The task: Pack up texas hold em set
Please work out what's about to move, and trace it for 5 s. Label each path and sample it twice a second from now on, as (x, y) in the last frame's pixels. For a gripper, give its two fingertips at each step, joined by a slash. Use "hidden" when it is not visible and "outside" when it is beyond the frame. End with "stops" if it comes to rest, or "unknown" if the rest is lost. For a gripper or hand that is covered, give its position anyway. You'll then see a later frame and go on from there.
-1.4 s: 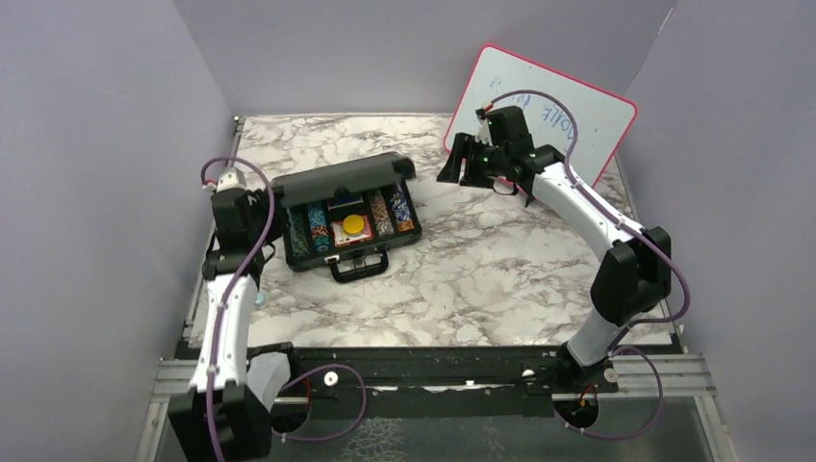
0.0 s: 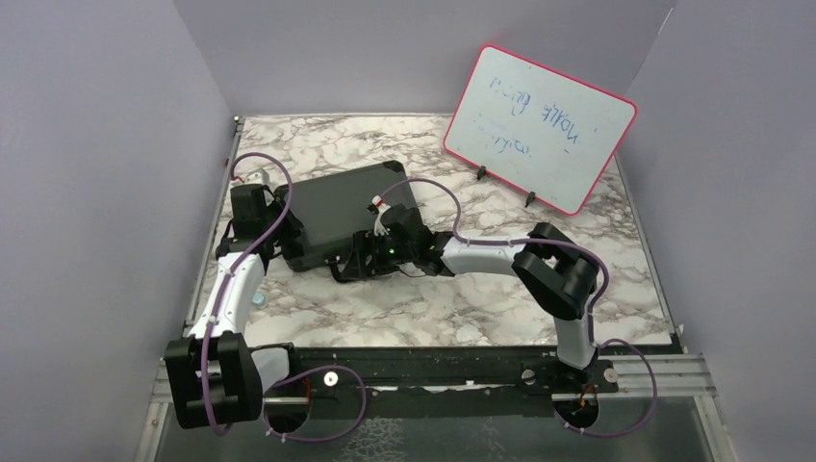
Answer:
robot's right gripper: (344, 274)/(366, 270) (344, 274)/(368, 268) (345, 280)/(369, 274) (339, 276)/(361, 271) (329, 255)/(352, 250) (334, 249)/(356, 244) (362, 259)/(373, 257) (359, 262)/(366, 261) (365, 261)/(369, 260) (367, 261)/(373, 260) (358, 263)/(364, 262)

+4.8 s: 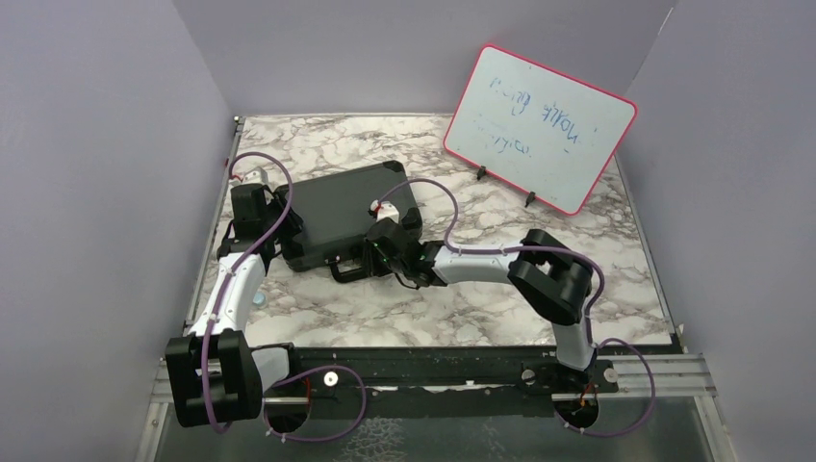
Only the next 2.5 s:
robot's left gripper: (292, 227)/(301, 223) (293, 227)/(300, 224) (298, 224)/(301, 222) (294, 225)/(301, 222) (247, 181)/(275, 174) (206, 187)/(249, 172)
robot's right gripper: (363, 264)/(370, 262) (361, 261)/(363, 261) (363, 260)/(363, 260) (354, 265)/(362, 261) (407, 216)/(436, 205) (480, 214)/(517, 206)

